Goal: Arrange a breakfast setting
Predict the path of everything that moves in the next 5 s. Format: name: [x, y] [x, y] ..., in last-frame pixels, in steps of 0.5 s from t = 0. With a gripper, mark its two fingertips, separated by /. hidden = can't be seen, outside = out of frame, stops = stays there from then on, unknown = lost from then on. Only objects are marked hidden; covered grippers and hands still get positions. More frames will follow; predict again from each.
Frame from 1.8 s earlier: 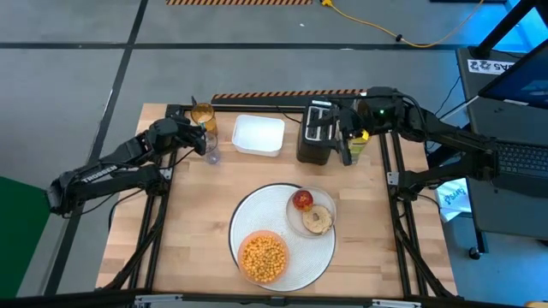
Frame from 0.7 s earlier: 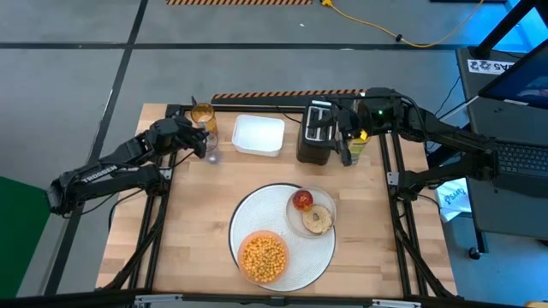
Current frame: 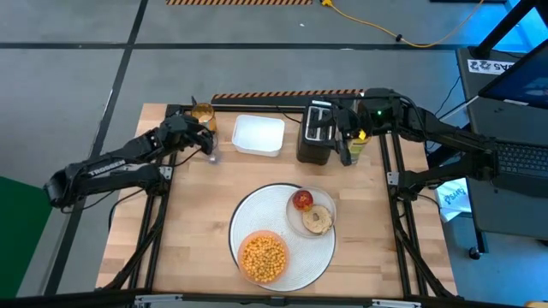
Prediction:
metal spoon with light blue handle: [208, 145] [208, 145] [209, 145] [208, 139] [210, 130] [225, 139] [242, 156] [257, 169] [267, 165] [277, 162] [282, 158]
robot's left gripper: [206, 127]/[214, 132] [209, 125]/[215, 129] [210, 126]/[212, 127] [207, 119]/[209, 120] [196, 102]/[198, 105] [233, 137]/[234, 141] [250, 180]/[249, 184] [259, 189]/[258, 191] [281, 192]/[280, 192] [283, 194]/[281, 194] [285, 188]/[283, 188]
robot's right gripper: [310, 143]/[309, 128] [311, 144]/[310, 129] [308, 143]/[307, 129] [300, 156]/[298, 142] [294, 154]/[293, 138] [293, 152]/[292, 137] [293, 171]/[293, 156] [291, 178]/[294, 169] [285, 182]/[287, 180] [282, 174]/[284, 172] [274, 174]/[276, 172]

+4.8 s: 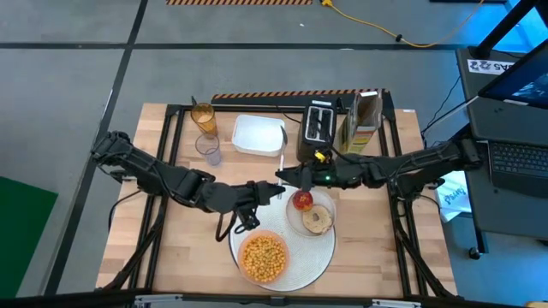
metal spoon with light blue handle: [283, 159] [280, 156] [278, 152] [295, 176] [310, 221] [314, 257] [306, 267] [299, 269] [295, 268] [292, 264] [290, 259]
robot's left gripper: [285, 190]/[283, 190] [286, 185]/[283, 186] [279, 170]/[276, 176] [231, 143]/[239, 152] [229, 134]/[238, 143] [232, 128]/[243, 137] [237, 135]/[247, 144] [251, 144]/[259, 154] stops
robot's right gripper: [276, 173]/[278, 171] [275, 170]/[275, 170] [277, 168]/[278, 167] [300, 174]/[300, 173] [317, 213]/[316, 212] [314, 240]/[313, 239] [302, 250]/[301, 250] [294, 255]/[293, 255] [294, 255]/[293, 255] [293, 257]/[292, 257] [287, 248]/[286, 248]

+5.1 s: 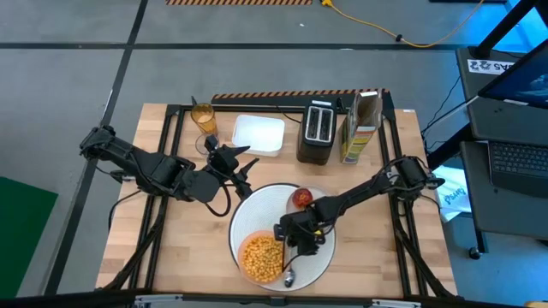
robot's left gripper: [251, 147]/[258, 158] [251, 147]/[258, 158] [251, 147]/[258, 158] [252, 149]/[259, 159] [246, 144]/[251, 156] [245, 144]/[248, 156] [251, 139]/[254, 149] [263, 130]/[264, 137] [259, 126]/[259, 133] [249, 121]/[251, 129] [206, 124]/[206, 125]
robot's right gripper: [289, 248]/[288, 248] [292, 249]/[290, 249] [292, 250]/[286, 249] [301, 246]/[295, 245] [310, 239]/[304, 237] [257, 222]/[256, 221] [237, 216]/[237, 216] [246, 215]/[246, 215] [256, 219]/[256, 219] [343, 150]/[343, 150] [363, 142]/[363, 142]

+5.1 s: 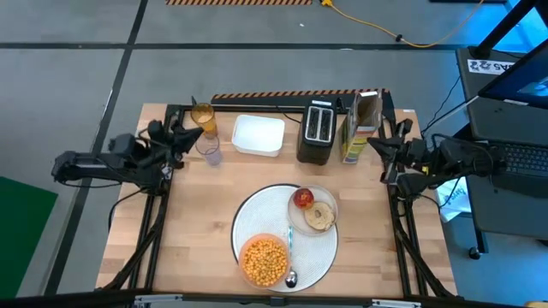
robot's left gripper: [205, 129]/[205, 129] [215, 154]/[215, 154] [218, 165]/[218, 165] stops
robot's right gripper: [366, 141]/[366, 141] [370, 142]/[370, 142] [363, 155]/[363, 155] [357, 162]/[357, 162] [357, 162]/[357, 162] [353, 165]/[353, 165] [346, 171]/[346, 171] stops

